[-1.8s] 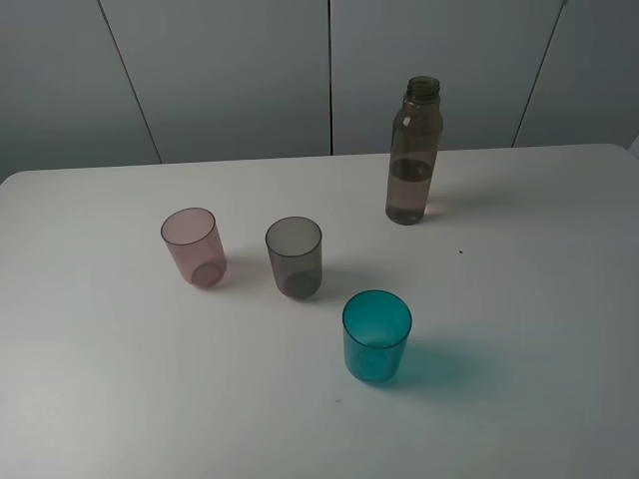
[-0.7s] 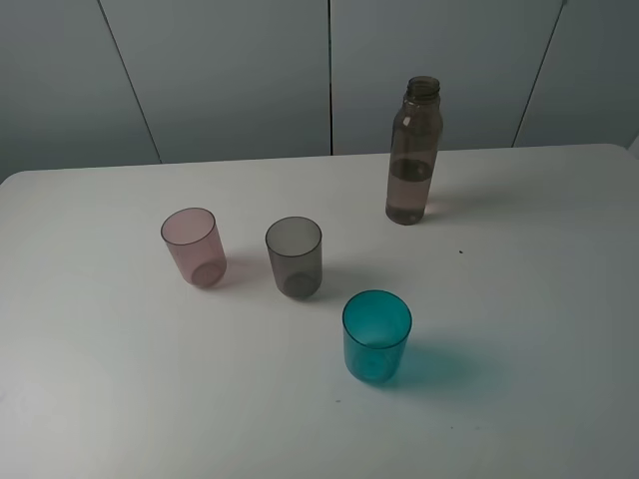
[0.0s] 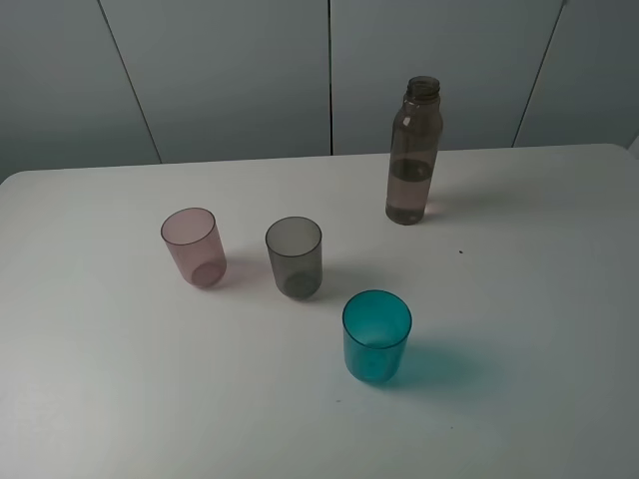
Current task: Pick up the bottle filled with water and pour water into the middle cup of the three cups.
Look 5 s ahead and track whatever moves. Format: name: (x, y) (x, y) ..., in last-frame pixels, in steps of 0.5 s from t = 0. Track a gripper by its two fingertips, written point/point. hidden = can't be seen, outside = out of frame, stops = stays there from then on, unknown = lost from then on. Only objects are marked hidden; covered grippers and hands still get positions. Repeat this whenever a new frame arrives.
black robot gripper: outside outside outside (629, 55)/(636, 40) (505, 101)/(512, 89) (424, 166)/(438, 154) (398, 222)/(424, 209) (391, 208)/(430, 197) (385, 193)/(435, 186) (380, 180)/(438, 175) (377, 168)/(436, 164)

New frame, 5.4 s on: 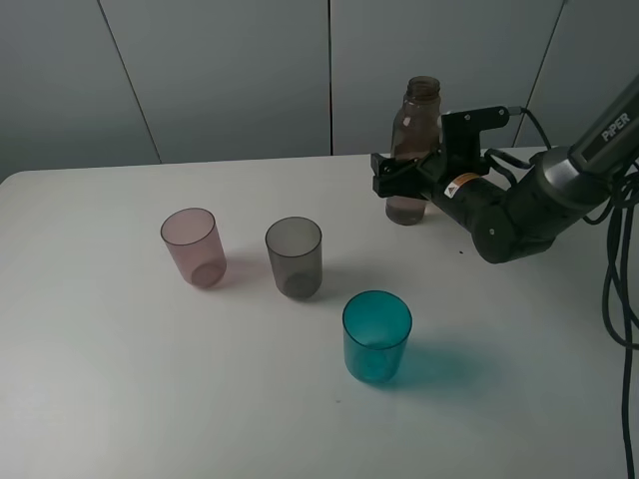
smoky brown translucent bottle: (413, 153) (413, 153) (413, 153) (413, 153) (413, 153) (408, 154) (405, 127) (398, 124) (389, 132) (380, 139) (375, 146)
black robot gripper: (374, 160)/(435, 157) (371, 158)/(433, 156) (367, 161)/(430, 158) (365, 161)/(428, 156) (367, 160)/(427, 156) (376, 159)/(420, 153) (372, 135)/(418, 126) (364, 137)/(409, 122) (356, 149)/(399, 128) (348, 161)/(389, 134) (356, 173)/(383, 129)

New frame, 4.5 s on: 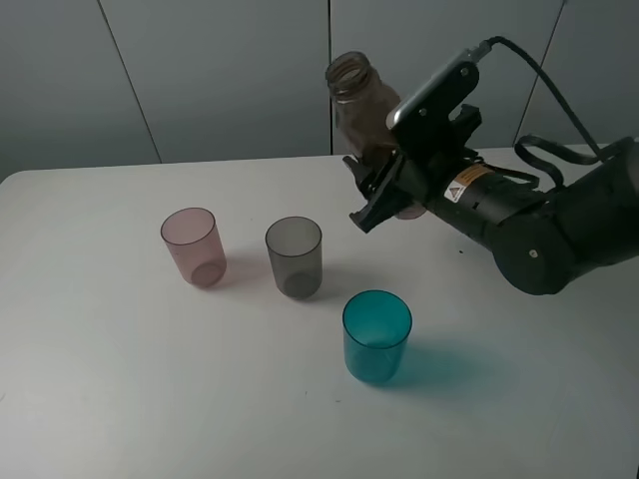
smoky brown translucent bottle: (379, 140) (375, 146) (372, 152) (383, 151) (384, 152) (386, 154) (387, 151) (389, 140) (387, 129) (382, 123) (376, 120)
black robot gripper: (347, 162)/(388, 135) (356, 173)/(382, 129) (366, 182)/(377, 123) (380, 181)/(376, 122) (385, 180)/(375, 122) (390, 180)/(372, 123) (394, 176)/(369, 121) (397, 164)/(368, 110) (397, 151)/(362, 99) (391, 146)/(358, 91) (382, 145)/(356, 84)

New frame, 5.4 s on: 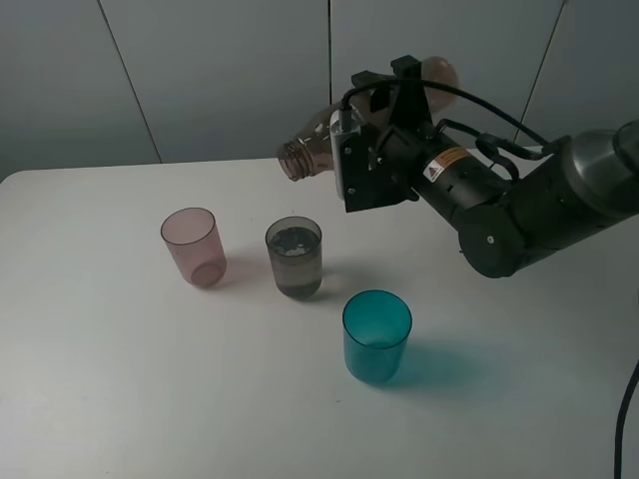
smoky brown translucent bottle: (371, 118) (410, 121) (444, 123) (429, 142) (426, 155) stops
black robot gripper: (375, 144)/(355, 79) (386, 143)/(421, 104) (405, 134)/(456, 120) (394, 151)/(440, 140) (391, 171)/(441, 159) (406, 185)/(464, 173) (487, 143)/(526, 135) (585, 69)/(590, 50) outside outside outside

